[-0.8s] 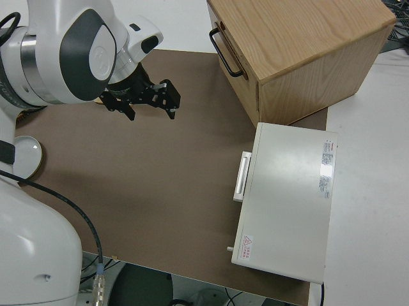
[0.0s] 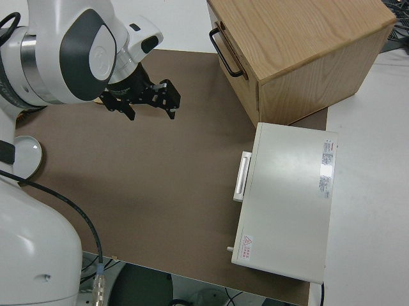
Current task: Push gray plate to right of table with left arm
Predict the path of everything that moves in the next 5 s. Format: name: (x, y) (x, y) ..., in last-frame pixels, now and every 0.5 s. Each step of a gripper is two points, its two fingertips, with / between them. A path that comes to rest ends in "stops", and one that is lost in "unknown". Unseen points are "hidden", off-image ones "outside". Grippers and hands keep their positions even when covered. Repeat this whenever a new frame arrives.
gray plate: (19, 159) (19, 159) (19, 159) (19, 159) (19, 159) (23, 160) (40, 161) (58, 163) (82, 164) (104, 164) (114, 167)
left gripper: outside outside outside outside outside outside outside (41, 166)/(38, 168) (61, 168)/(58, 171) (84, 171)/(81, 173) (96, 173)/(90, 177)

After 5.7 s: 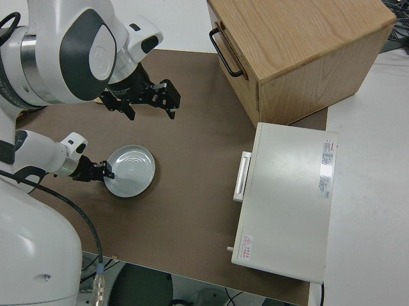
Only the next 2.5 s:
left gripper: (114, 177)/(104, 181) (101, 162)/(80, 166) (71, 146)/(47, 147) outside outside outside

